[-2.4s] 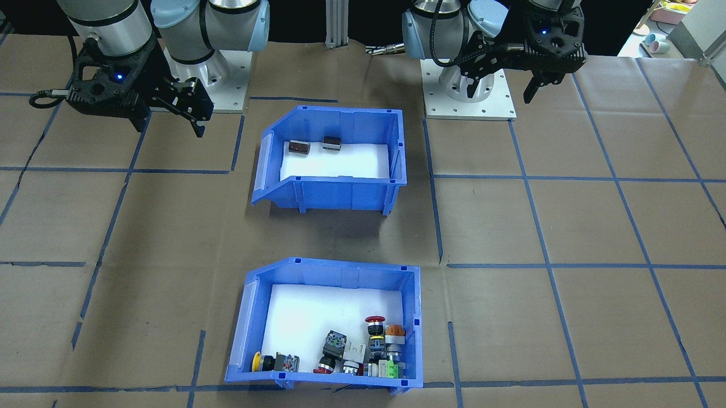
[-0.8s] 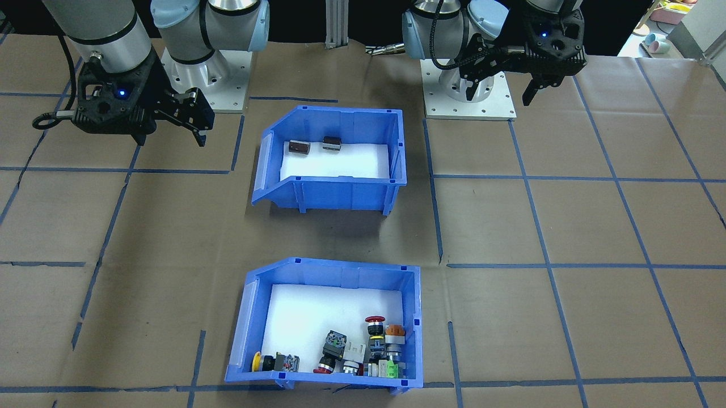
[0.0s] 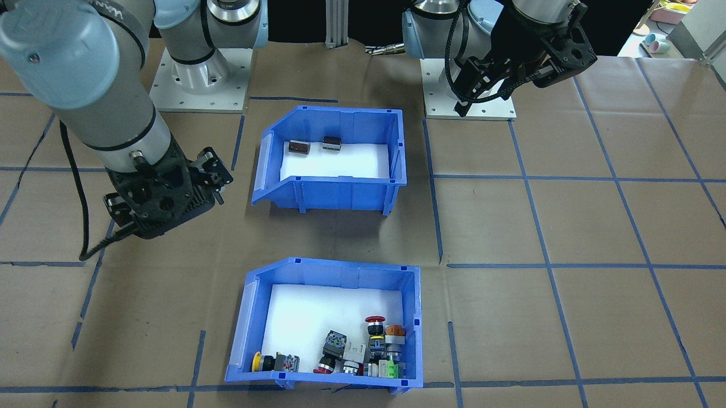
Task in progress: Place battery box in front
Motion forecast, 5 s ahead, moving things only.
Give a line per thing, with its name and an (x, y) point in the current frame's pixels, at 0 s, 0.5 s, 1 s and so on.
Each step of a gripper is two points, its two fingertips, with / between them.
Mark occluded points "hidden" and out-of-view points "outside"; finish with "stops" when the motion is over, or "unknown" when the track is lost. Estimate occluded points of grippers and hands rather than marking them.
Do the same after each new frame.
blue bin with black batteries: (332, 160) (332, 160) (332, 160) (332, 160) (332, 160) (332, 160) (332, 160) (343, 167) (356, 177) (369, 187) (390, 232)
blue bin with colourful push buttons: (328, 323) (328, 323) (328, 323) (328, 323) (328, 323) (328, 323) (328, 324) (273, 334) (207, 345) (141, 356) (98, 325)
left gripper: (219, 204)/(221, 198) (261, 248)/(264, 241) (304, 293)/(306, 284) (336, 311)/(338, 302) (345, 313)/(348, 302) (346, 307)/(348, 298) (348, 300)/(349, 293) (290, 309)/(291, 302) (218, 321)/(221, 314) (147, 332)/(151, 325) (84, 291)/(87, 284)
right gripper: (462, 116)/(458, 109) (431, 113)/(429, 106) (400, 111)/(400, 104) (376, 114)/(376, 107) (362, 123)/(364, 116) (357, 127)/(358, 121) (355, 126)/(356, 119) (363, 133)/(363, 126) (373, 141)/(373, 134) (383, 150)/(384, 144) (403, 191)/(404, 184)

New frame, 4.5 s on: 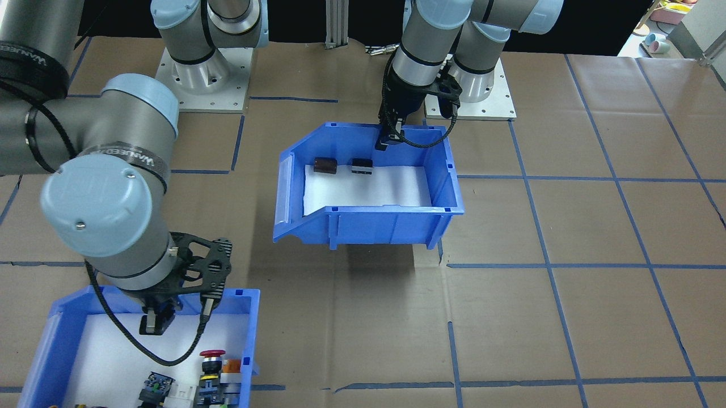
blue bin with black batteries: (369, 186) (390, 231) (368, 270) (341, 308) (321, 332) (315, 327) stops
blue bin with colourful push buttons: (142, 357) (98, 326) (95, 287) (96, 248) (100, 220) (107, 213) (128, 197) (149, 181) (192, 170) (231, 164) (259, 168)
left gripper: (149, 333)/(152, 325) (85, 292)/(88, 285) (76, 249)/(79, 243) (75, 207)/(78, 200) (76, 177)/(80, 170) (84, 171)/(87, 165) (108, 156)/(111, 150) (133, 141)/(136, 135) (191, 131)/(192, 126) (240, 126)/(241, 121) (270, 132)/(271, 126)
right gripper: (382, 150)/(383, 143) (402, 190)/(404, 183) (384, 231)/(384, 224) (359, 272)/(360, 265) (342, 298)/(342, 290) (338, 295)/(338, 287) (348, 288)/(348, 279) (359, 280)/(359, 271) (409, 203)/(406, 196) (446, 140)/(442, 133) (453, 112)/(451, 106)

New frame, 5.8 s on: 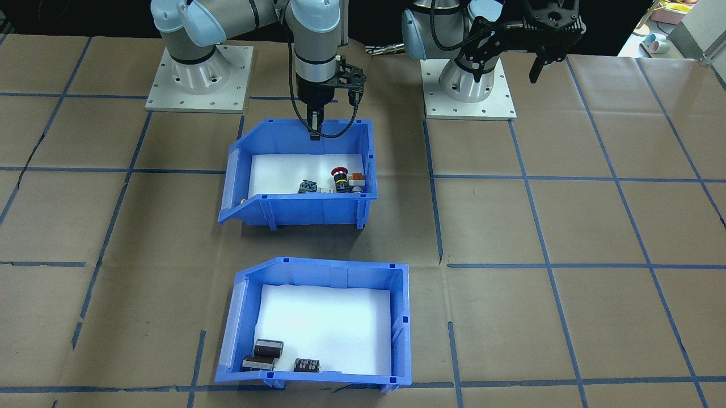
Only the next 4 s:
left gripper: (314, 141)/(315, 134) (308, 140)/(309, 132) (302, 139)/(303, 131) (264, 147)/(266, 140) (214, 157)/(217, 151) (206, 149)/(209, 143) (199, 141)/(200, 134) stops

